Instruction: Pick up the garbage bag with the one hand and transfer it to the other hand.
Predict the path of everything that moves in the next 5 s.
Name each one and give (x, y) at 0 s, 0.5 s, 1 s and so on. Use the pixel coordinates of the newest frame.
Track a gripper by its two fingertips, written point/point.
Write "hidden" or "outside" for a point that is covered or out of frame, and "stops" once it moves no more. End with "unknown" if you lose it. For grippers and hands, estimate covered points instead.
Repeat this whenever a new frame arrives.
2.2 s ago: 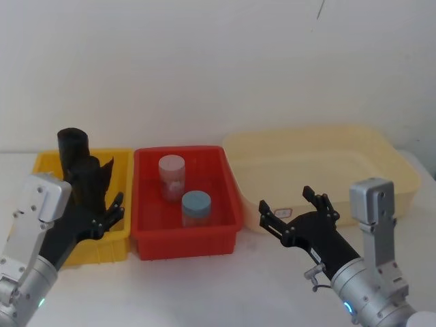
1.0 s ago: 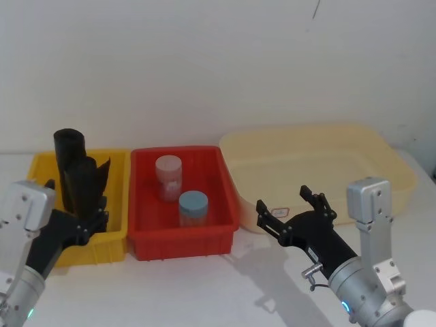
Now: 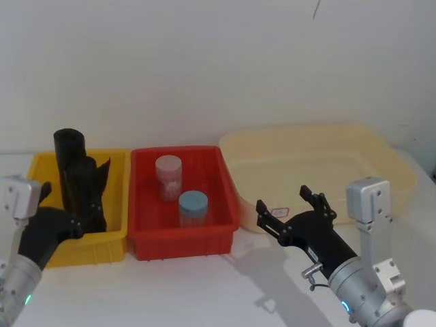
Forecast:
black garbage bag roll: (87, 198) (87, 198) (87, 176) (89, 147) (123, 124) (172, 134) (209, 155) (221, 161) stops
robot's left gripper: (54, 183)/(100, 196) (69, 168)/(109, 181) (87, 162)/(108, 169) (88, 114)/(108, 122) (118, 76)/(136, 86) (180, 97)/(195, 107) (218, 121)/(231, 130) (230, 127)/(242, 136) (233, 128)/(245, 138) stops
robot's right gripper: (259, 201)/(301, 186) (259, 201)/(301, 186) (259, 201)/(301, 186) (259, 201)/(301, 186) (259, 201)/(301, 186) (259, 201)/(301, 186) (259, 201)/(301, 186) (259, 201)/(301, 186) (230, 198)/(272, 178) (195, 197)/(236, 172) (194, 195)/(235, 172)

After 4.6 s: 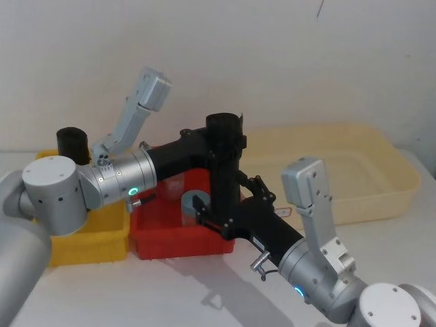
black garbage bag roll: (224, 163) (222, 163) (221, 163) (221, 163) (221, 163) (221, 163) (220, 161) (230, 152) (265, 141) (311, 131) (294, 169)
robot's left gripper: (234, 129)/(246, 139) (234, 129)/(247, 139) (234, 129)/(247, 139) (234, 129)/(247, 139) (234, 129)/(247, 139) (234, 129)/(247, 139) (232, 127)/(250, 141) (226, 123)/(255, 145) stops
robot's right gripper: (193, 197)/(234, 172) (196, 195)/(236, 172) (201, 191)/(241, 170) (201, 189)/(240, 169) (201, 183)/(239, 165) (204, 176)/(231, 163) (206, 173)/(227, 163) (207, 167)/(229, 158) (246, 147)/(268, 141) (289, 134)/(313, 130) (292, 125)/(332, 116)

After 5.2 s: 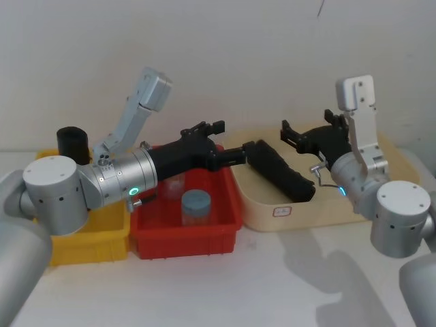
robot's left gripper: (226, 124)/(255, 145) (212, 119)/(242, 141) (171, 114)/(206, 135) (111, 115)/(153, 133) (46, 120)/(97, 136) (17, 124)/(72, 137) (8, 125)/(64, 138) stops
robot's right gripper: (282, 120)/(322, 109) (243, 128)/(283, 111) (213, 154)/(251, 135) (191, 170)/(228, 147) (172, 194)/(207, 167) (177, 209)/(211, 181) (184, 208)/(218, 181) (173, 212)/(206, 185) (168, 210)/(201, 185) (172, 201)/(205, 178) (172, 202)/(206, 180)

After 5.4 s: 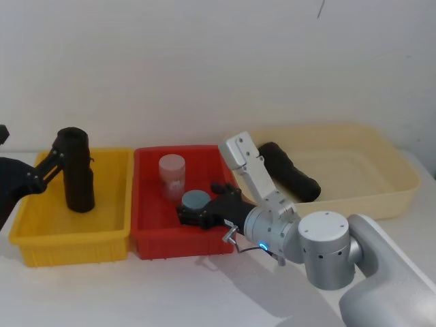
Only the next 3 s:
clear jar with blue lid: (196, 213) (200, 204) (205, 181) (226, 141) (261, 127) (262, 184) (271, 176)
robot's right gripper: (174, 206)/(207, 184) (182, 198)/(205, 184) (183, 175)/(206, 162) (207, 118)/(232, 108) (246, 110)/(271, 100) (248, 144)/(273, 132) (246, 154)/(280, 138)

